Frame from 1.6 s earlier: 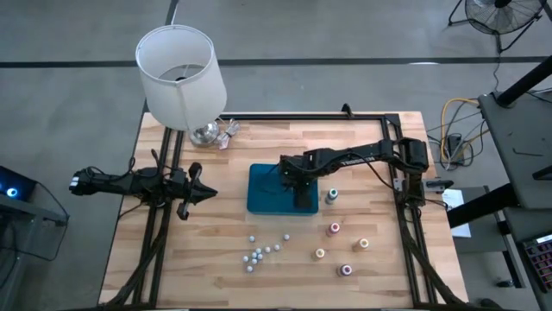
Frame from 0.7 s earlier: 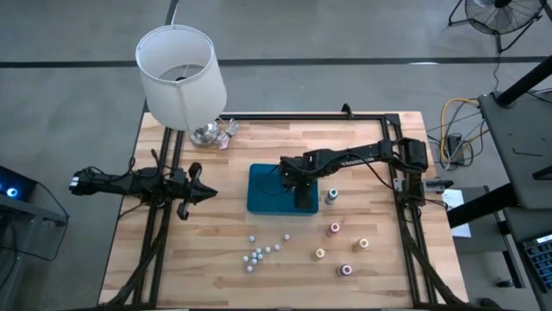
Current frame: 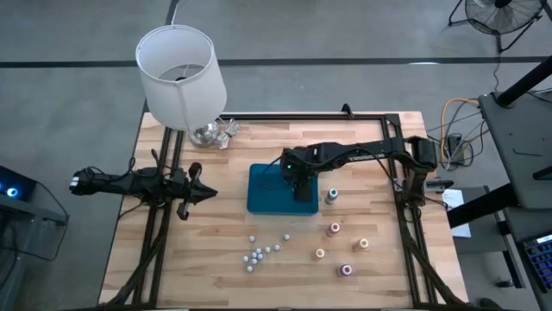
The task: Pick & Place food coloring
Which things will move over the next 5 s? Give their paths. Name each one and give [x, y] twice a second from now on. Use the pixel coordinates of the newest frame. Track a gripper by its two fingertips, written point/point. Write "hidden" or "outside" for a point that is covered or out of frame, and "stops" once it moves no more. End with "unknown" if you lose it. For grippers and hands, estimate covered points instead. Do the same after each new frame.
robot's right gripper: [293, 185]/[293, 176] [289, 207]/[287, 197] [286, 238]/[284, 229] [291, 243]/[288, 235] [288, 241]/[284, 233] [289, 239]/[286, 230] [289, 240]/[286, 232] [289, 242]/[286, 236] [288, 241]/[286, 237] [287, 240]/[286, 238] [280, 234]/[279, 232]

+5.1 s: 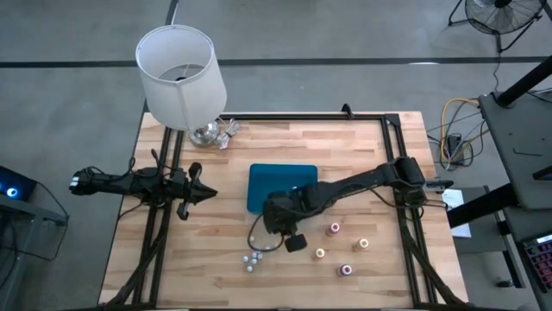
robot's right gripper: [276, 229]/[275, 227] [268, 195]/[268, 193] [282, 176]/[283, 174] [290, 178]/[290, 176] [288, 177]/[288, 176] [280, 174]/[280, 172] [272, 174]/[272, 173] [276, 178]/[277, 176] stops

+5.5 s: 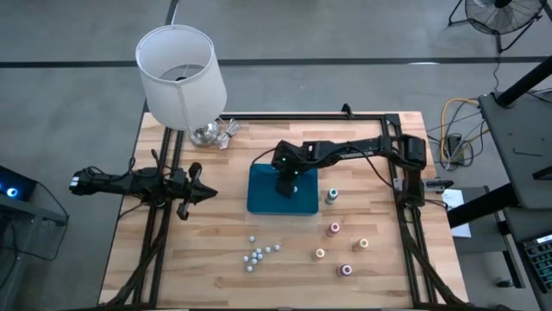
robot's right gripper: [278, 178]/[278, 177] [283, 187]/[284, 185] [285, 187]/[286, 186] [287, 190]/[288, 185] [286, 191]/[288, 184] [284, 190]/[286, 182] [280, 225]/[278, 216] [274, 247]/[271, 239] stops

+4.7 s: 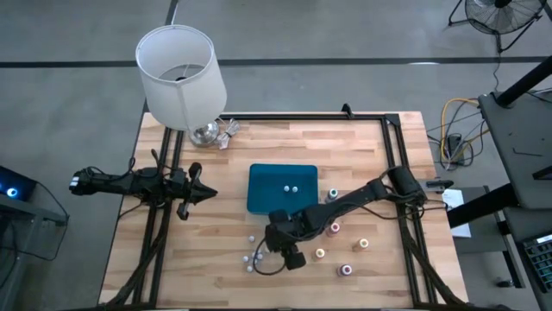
robot's right gripper: [277, 250]/[274, 241] [278, 250]/[275, 242] [277, 251]/[274, 243] [277, 253]/[275, 245] [276, 250]/[275, 248] [275, 232]/[275, 230] [266, 188]/[266, 187] [269, 185]/[269, 184] [272, 183]/[272, 182] stops

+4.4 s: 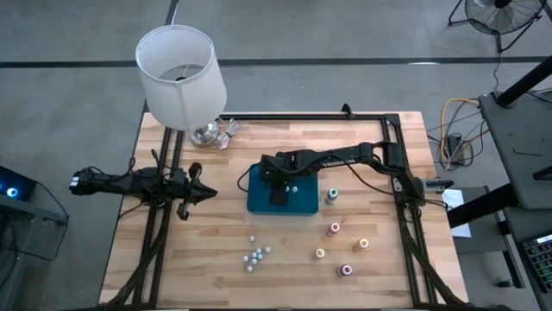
robot's right gripper: [273, 184]/[274, 183] [274, 187]/[274, 185] [274, 188]/[275, 186] [274, 188]/[274, 187] [274, 190]/[274, 185] [273, 191]/[274, 184] [273, 191]/[274, 181] [268, 185]/[269, 175] [263, 197]/[263, 185] [266, 219]/[264, 207] [270, 231]/[267, 218]

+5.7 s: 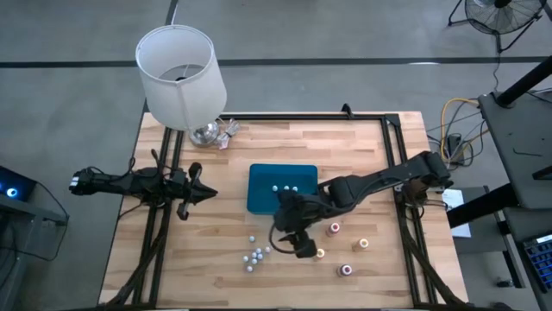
robot's right gripper: [279, 240]/[276, 227] [277, 243]/[274, 231] [282, 247]/[278, 235] [278, 250]/[273, 238] [273, 258]/[267, 247] [266, 247]/[262, 236] [270, 255]/[266, 244] [269, 256]/[265, 246] [268, 256]/[264, 246] [267, 253]/[265, 248] [266, 250]/[266, 249]

